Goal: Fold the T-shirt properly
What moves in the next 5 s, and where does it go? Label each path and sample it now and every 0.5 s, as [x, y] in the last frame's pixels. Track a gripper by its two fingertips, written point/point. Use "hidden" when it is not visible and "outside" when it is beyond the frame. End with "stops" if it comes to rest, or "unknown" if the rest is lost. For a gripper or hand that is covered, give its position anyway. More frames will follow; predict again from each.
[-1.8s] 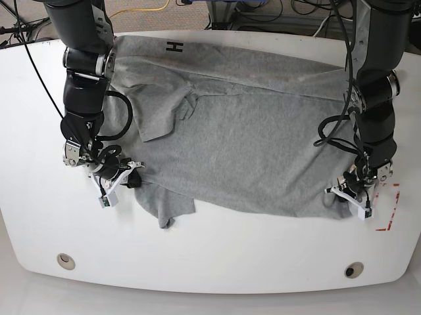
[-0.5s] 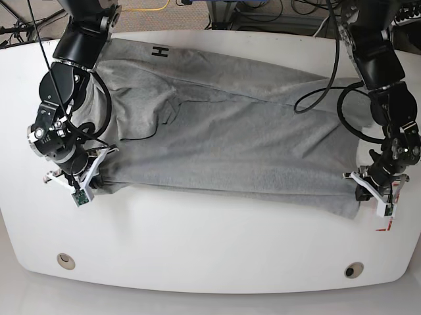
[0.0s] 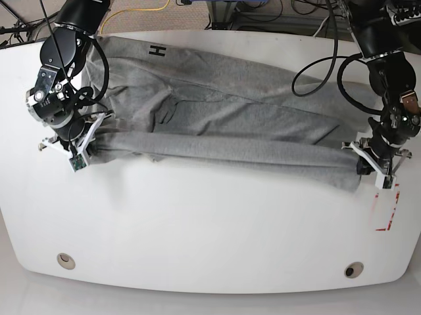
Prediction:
grey T-shirt with black lettering: [220, 110] [222, 98] [220, 95] [218, 93] [218, 93] [218, 93] [218, 94] [216, 112] [212, 119] stops
robot's left gripper: [363, 178]/[362, 178] [369, 150]/[368, 150] [369, 137]/[368, 137] [373, 125]/[359, 121] [379, 151]/[355, 142] [360, 132]/[348, 129] [355, 122]/[353, 122] [349, 122]/[347, 122] [347, 123]/[345, 122] [363, 145]/[337, 139] [375, 125]/[356, 125]
robot's right gripper: [92, 154]/[91, 155] [101, 123]/[100, 123] [114, 93]/[113, 93] [133, 82]/[107, 90] [115, 104]/[91, 108] [125, 101]/[118, 102] [116, 90]/[110, 91] [107, 123]/[101, 124] [100, 130]/[94, 132] stops

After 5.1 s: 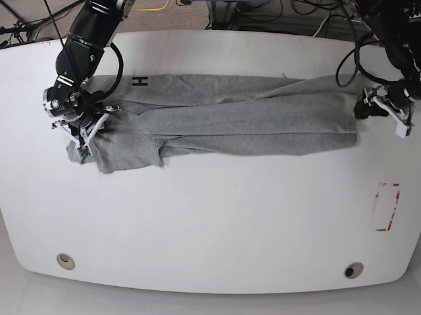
grey T-shirt with black lettering: [211, 119] [211, 119] [211, 117] [207, 119] [195, 119] [185, 120] stops
robot's left gripper: [378, 122]/[359, 123] [356, 127]/[341, 127] [342, 122]/[341, 122] [345, 142]/[343, 142] [284, 140]/[282, 139] [241, 150]/[240, 149] [233, 150]/[231, 149] [207, 157]/[190, 137] [269, 179]/[248, 165] [269, 143]/[261, 139] [237, 155]/[231, 147]
robot's right gripper: [102, 130]/[96, 131] [103, 129]/[97, 130] [103, 128]/[97, 129] [103, 128]/[97, 129] [106, 128]/[100, 129] [108, 128]/[102, 129] stops

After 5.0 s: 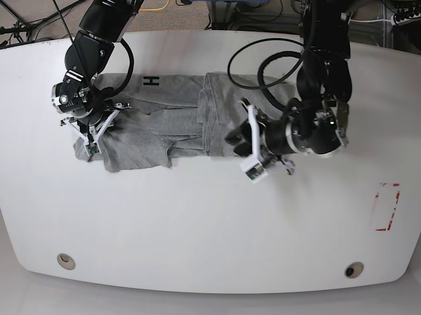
grey T-shirt with black lettering: [182, 119] [182, 119] [184, 119] [187, 119] [188, 119] [187, 119] [185, 119] [180, 117] [177, 117] [179, 129] [180, 138]
robot's left gripper: [237, 155]/[231, 147] [287, 156]/[280, 151] [286, 136]/[279, 133] [292, 136]/[285, 133] [292, 138]/[285, 134] [292, 138]/[285, 134] [292, 138]/[285, 134] [290, 137]/[283, 133] [265, 140]/[258, 136] [239, 150]/[232, 147] [226, 152]/[219, 149]
robot's right gripper: [111, 129]/[105, 130] [112, 138]/[98, 140] [119, 143]/[94, 145] [79, 133]/[60, 128] [83, 124]/[70, 116] [110, 127]/[97, 121] [118, 129]/[109, 125] [105, 123]/[103, 123] [103, 124]/[100, 124] [137, 141]/[133, 141] [157, 156]/[154, 156]

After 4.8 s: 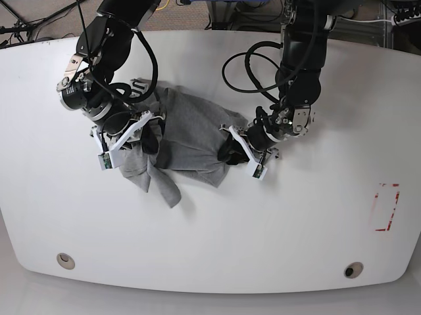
grey T-shirt with black lettering: [181, 138] [178, 138] [175, 138] [173, 138] [173, 138] [173, 139] [171, 136] stops
robot's left gripper: [231, 153]/[224, 150] [224, 152]/[217, 149] [223, 151]/[216, 149] [223, 151]/[216, 148] [223, 151]/[216, 148] [222, 151]/[215, 148] [220, 145]/[214, 144] [229, 149]/[224, 148] [271, 149]/[265, 148] [320, 167]/[315, 165] [331, 172]/[325, 171]
robot's right gripper: [153, 153]/[150, 154] [171, 159]/[167, 159] [175, 158]/[172, 158] [182, 163]/[179, 163] [199, 171]/[181, 173] [212, 183]/[182, 190] [183, 170]/[151, 178] [159, 134]/[127, 144] [181, 128]/[150, 142] [234, 106]/[207, 126] [199, 128]/[169, 148]

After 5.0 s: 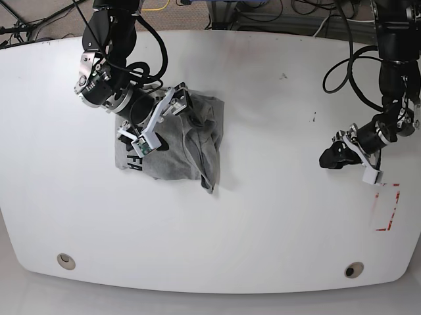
grey T-shirt with black lettering: [171, 136] [171, 136] [171, 136] [171, 136] [171, 136] [171, 136] [178, 138] [185, 140] [191, 140] stops
robot's left gripper: [331, 172]/[325, 171] [325, 169]/[319, 168] [307, 173]/[300, 169] [238, 149]/[232, 142] [182, 137]/[177, 129] [175, 122]/[170, 114] [187, 125]/[183, 117] [204, 150]/[199, 143] [213, 171]/[209, 163] [205, 195]/[200, 187] [209, 190]/[188, 174]
robot's right gripper: [199, 128]/[169, 148] [212, 113]/[184, 132] [235, 102]/[209, 126] [165, 149]/[155, 156] [134, 171]/[130, 173] [130, 164]/[127, 166] [139, 149]/[135, 151] [150, 125]/[146, 127] [175, 108]/[171, 110] [167, 118]/[163, 120] [127, 127]/[122, 129]

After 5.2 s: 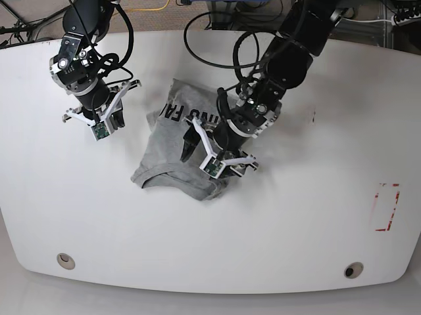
grey T-shirt with black lettering: [194, 140] [225, 149] [255, 157] [290, 160] [342, 143] [394, 125] [406, 118] [408, 113] stops
robot's left gripper: [208, 182]/[184, 166] [194, 153]/[174, 135] [237, 166]/[216, 152] [311, 172]/[290, 160] [375, 154]/[354, 145] [407, 131]/[388, 121] [419, 129]/[400, 115] [402, 165]/[381, 149] [352, 169]/[324, 160] [321, 118]/[294, 109] [314, 37]/[287, 27]
robot's right gripper: [121, 128]/[117, 129] [116, 129]/[112, 130] [116, 129]/[112, 130] [117, 129]/[112, 130] [117, 129]/[113, 130] [117, 126]/[113, 128] [118, 127]/[114, 129] [116, 132]/[111, 134] [114, 140]/[110, 142] [119, 105]/[115, 107] [114, 52]/[110, 53]

